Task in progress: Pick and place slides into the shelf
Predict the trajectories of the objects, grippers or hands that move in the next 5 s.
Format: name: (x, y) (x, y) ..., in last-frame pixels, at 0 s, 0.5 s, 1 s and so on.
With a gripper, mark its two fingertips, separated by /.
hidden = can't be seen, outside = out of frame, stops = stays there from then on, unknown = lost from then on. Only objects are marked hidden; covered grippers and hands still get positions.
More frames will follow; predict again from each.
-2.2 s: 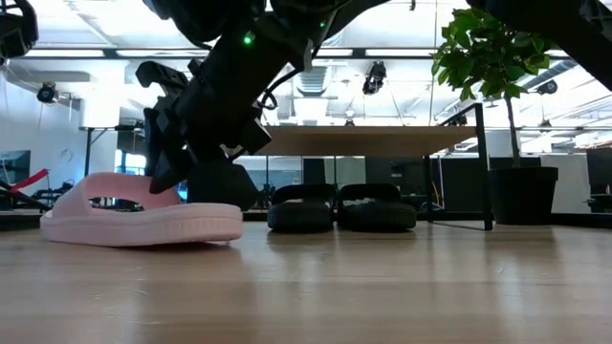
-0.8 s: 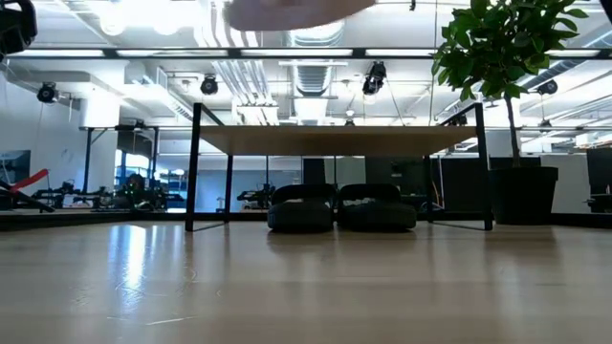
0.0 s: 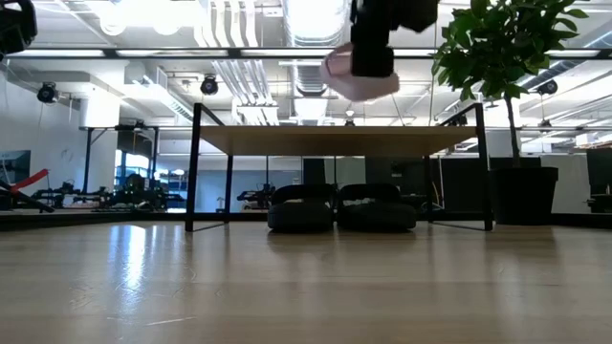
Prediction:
pink slide sandal: (360, 73) (358, 78) (354, 89) (349, 100) (349, 108) (361, 106) (363, 106) (364, 107) (366, 108) stops
left gripper: outside outside outside outside outside outside outside outside (309, 106)/(303, 108) (308, 109)/(302, 111) (314, 91)/(309, 93)
right gripper: (350, 48)/(354, 59) (342, 62)/(342, 77) (344, 71)/(345, 87) (345, 81)/(348, 96) (346, 86)/(351, 101) (347, 74)/(351, 90) (349, 75)/(352, 91) (348, 75)/(352, 91) (345, 73)/(349, 88) (348, 46)/(352, 63) (359, 12)/(365, 31)

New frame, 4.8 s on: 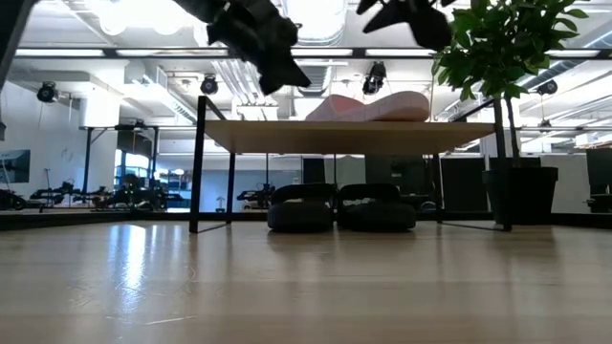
left gripper: (311, 84)/(306, 86) (318, 102)/(312, 104) (325, 119)/(319, 121) (314, 114)/(307, 116) (290, 93)/(284, 95) (260, 73)/(255, 76) (220, 54)/(215, 57) (180, 34)/(175, 38) outside outside outside
right gripper: (358, 12)/(363, 32) (360, 12)/(367, 30) (362, 12)/(371, 29) (386, 34)/(393, 47) (423, 71)/(428, 77) (439, 91)/(443, 94) (424, 88)/(428, 91) (409, 85)/(413, 87) outside outside outside

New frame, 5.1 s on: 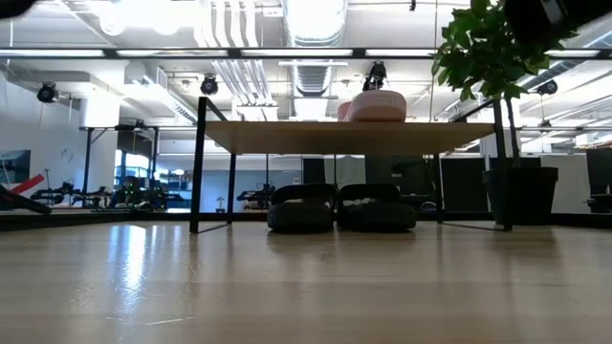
pink slide sandal: hidden hidden hidden hidden hidden hidden hidden hidden hidden (158, 5) (145, 32)

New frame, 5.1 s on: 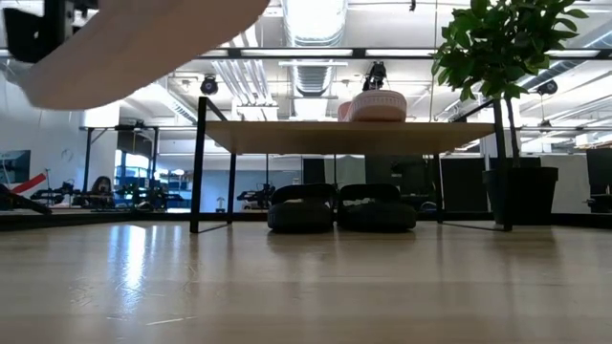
pink slide sandal: (142, 38) (116, 92) (107, 102) (100, 85) (96, 73) (91, 53) (90, 51) (87, 63) (89, 86) (102, 114) (123, 166)
left gripper: (103, 5)/(96, 33) (61, 54)/(56, 83) (49, 61)/(44, 88) (39, 39)/(35, 65) (33, 24)/(29, 50) (29, 8)/(24, 31) (29, 9)/(24, 34) (29, 14)/(24, 43) outside outside outside
right gripper: outside outside outside outside outside outside outside (133, 4)/(133, 24) (128, 13)/(133, 42) (134, 19)/(139, 48) outside

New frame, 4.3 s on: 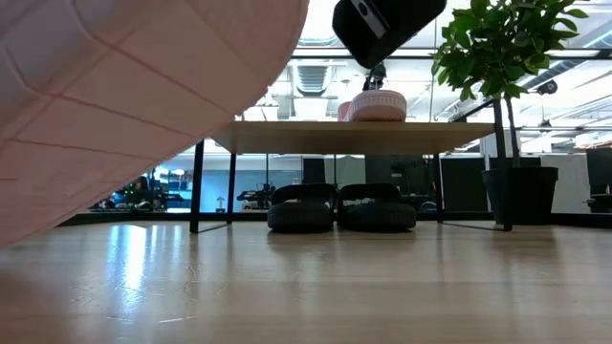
pink slide sandal: (94, 94) (115, 146) (136, 197) (153, 239) (153, 239) (137, 229) (131, 229) (141, 229) (150, 228) (158, 227) (162, 227)
left gripper: outside outside outside (28, 215)/(9, 220) (24, 215)/(5, 220) (17, 232)/(2, 233) (15, 224)/(7, 227) (50, 220)/(41, 224) (86, 215)/(76, 220) (115, 212)/(103, 218) outside
right gripper: (134, 19)/(139, 48) outside outside outside (14, 167)/(53, 186) (222, 226)/(233, 235) (270, 116)/(275, 122) outside outside outside outside

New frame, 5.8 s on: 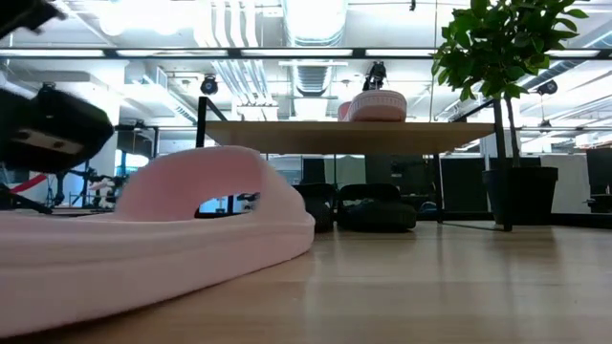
pink slide sandal: (153, 237) (153, 241) (153, 241) (153, 241) (153, 241) (158, 222) (203, 135) (278, 43) (303, 81) (309, 104) (310, 105)
left gripper: outside (103, 216)/(85, 220) (146, 98)/(116, 99) (202, 89)/(171, 99) (243, 145)/(226, 168) (246, 152)/(243, 181) (252, 96)/(255, 121) (282, 35)/(282, 47) (303, 73)/(303, 83) (316, 95)/(311, 101) (310, 90)/(306, 94)

